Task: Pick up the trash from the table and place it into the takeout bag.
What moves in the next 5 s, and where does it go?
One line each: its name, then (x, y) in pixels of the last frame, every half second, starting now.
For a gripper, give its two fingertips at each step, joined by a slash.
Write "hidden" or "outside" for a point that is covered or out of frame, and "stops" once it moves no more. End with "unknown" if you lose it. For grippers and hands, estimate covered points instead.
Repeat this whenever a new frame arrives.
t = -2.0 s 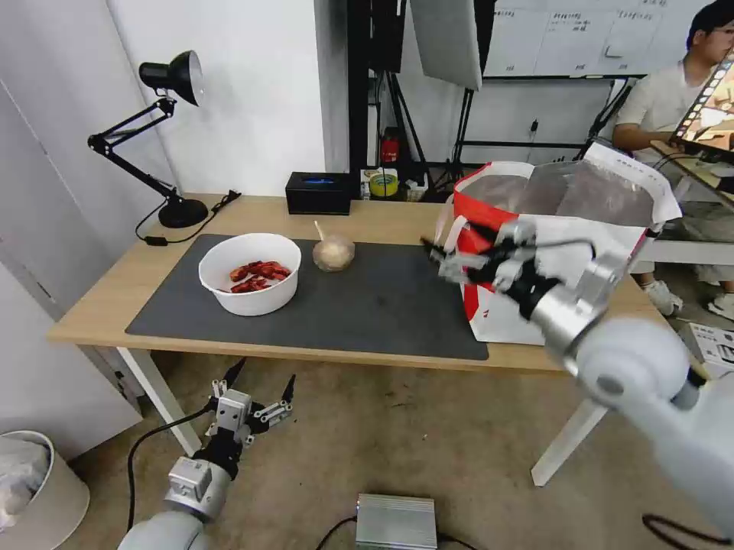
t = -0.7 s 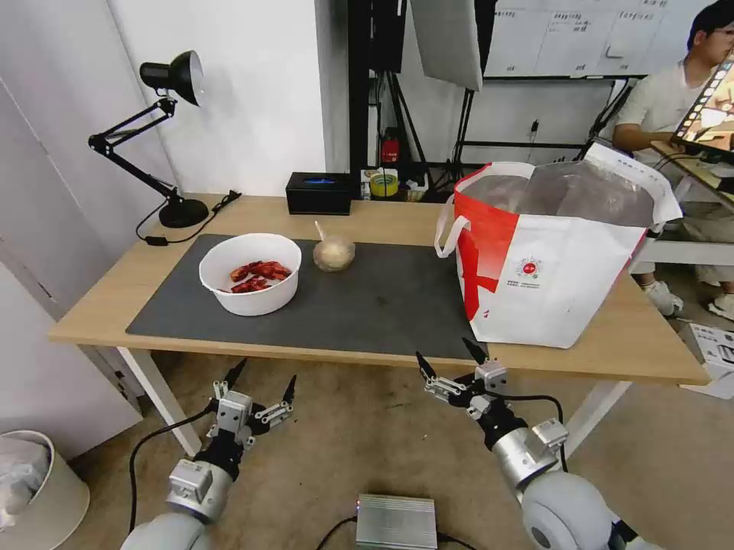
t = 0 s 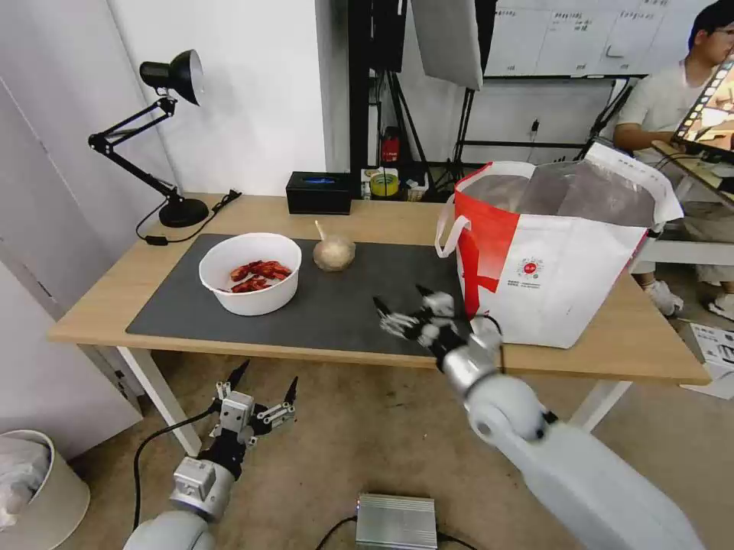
plastic drink cup with straw: (334, 253) (334, 253) (334, 253) (334, 253) (334, 253) (333, 255) (335, 251) (339, 242) (373, 258) (421, 245) (481, 181)
robot's left gripper: (246, 363)/(297, 379) (244, 367)/(294, 383) (242, 368)/(293, 384) (241, 368)/(292, 384) (244, 368)/(295, 384) (245, 369)/(295, 385) (246, 370)/(296, 386) (242, 367)/(293, 383) (245, 368)/(296, 385) (251, 370)/(303, 387) (253, 375)/(305, 392)
robot's right gripper: (415, 286)/(373, 298) (387, 242)/(347, 254) (363, 235)/(327, 245) (357, 233)/(322, 242) (359, 239)/(324, 248) (354, 243)/(322, 253) (346, 252)/(331, 257) (338, 240)/(337, 241) (376, 251)/(375, 252) (425, 244)/(423, 244) (489, 160)/(487, 161)

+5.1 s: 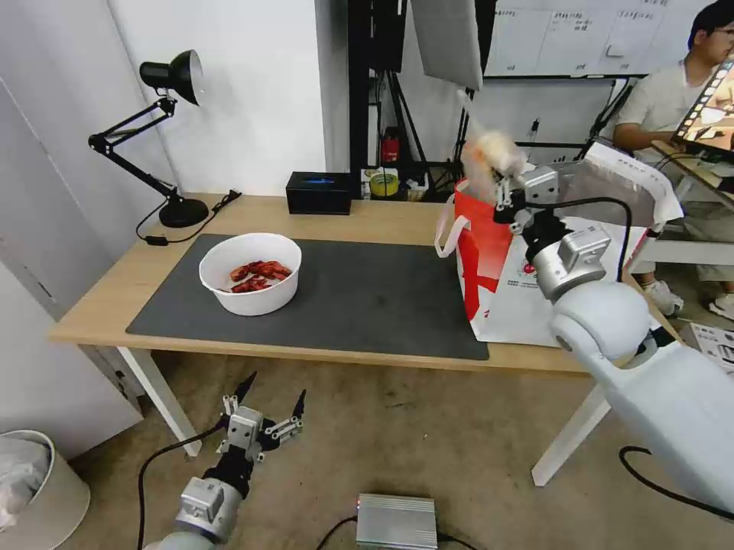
plastic drink cup with straw: (493, 166) (540, 180) (540, 190) hidden hidden hidden hidden hidden hidden hidden hidden
robot's left gripper: (253, 375)/(305, 392) (255, 376)/(307, 393) (256, 376)/(308, 394) (255, 376)/(307, 393) (253, 377)/(305, 394) (249, 377)/(302, 394) (250, 374)/(303, 391) (251, 374)/(304, 391) (250, 372)/(302, 388) (196, 310)/(251, 319) (149, 256)/(197, 246)
robot's right gripper: (503, 154)/(500, 155) (546, 175)/(544, 175) (552, 188)/(547, 187) (568, 186)/(529, 185) (571, 182)/(511, 181) (468, 208)/(420, 220) (453, 301)/(409, 320) (458, 346)/(413, 364) (466, 346)/(419, 363) stops

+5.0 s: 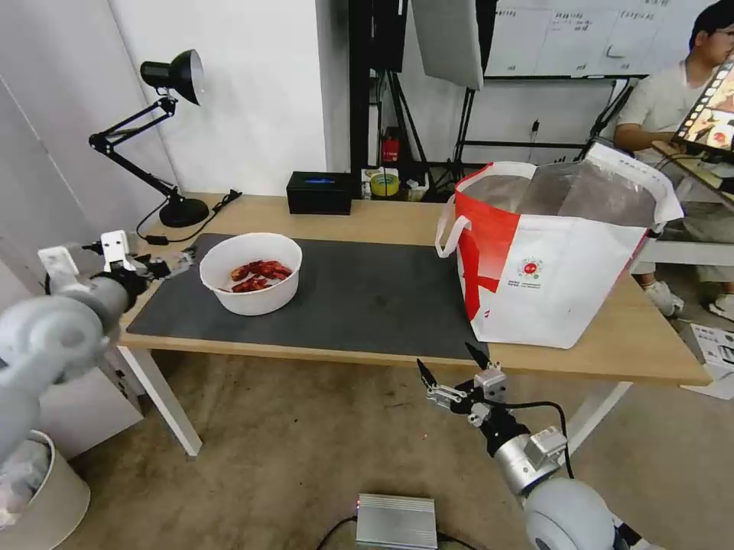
white bowl with crayfish shells: (250, 274) (250, 274) (250, 274) (250, 273) (251, 274) (263, 260) (327, 200) (409, 154) (471, 121) (502, 131) (532, 145)
robot's left gripper: (149, 256)/(197, 246) (181, 277)/(222, 263) (193, 280)/(233, 268) (193, 280)/(222, 274) (208, 278)/(213, 277) (221, 256)/(221, 256) (272, 191)/(272, 191) (357, 139)/(357, 139) (407, 110)/(407, 110) (437, 121)/(437, 121) (471, 134)/(472, 134)

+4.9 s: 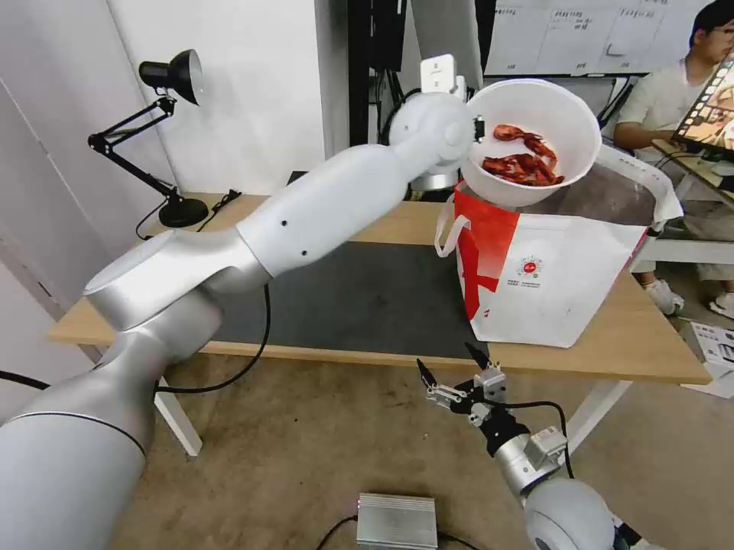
white bowl with crayfish shells: (531, 142) (535, 159) (537, 183) hidden hidden hidden hidden hidden hidden hidden hidden
robot's left gripper: (461, 129)/(461, 129) (484, 145)/(484, 145) (478, 167)/(478, 167) (481, 182)/(492, 184) (454, 162)/(497, 166) (393, 152)/(448, 154) (295, 199)/(341, 198) (238, 262)/(286, 267) (244, 301)/(293, 307) (228, 328)/(277, 329) (222, 334)/(272, 335)

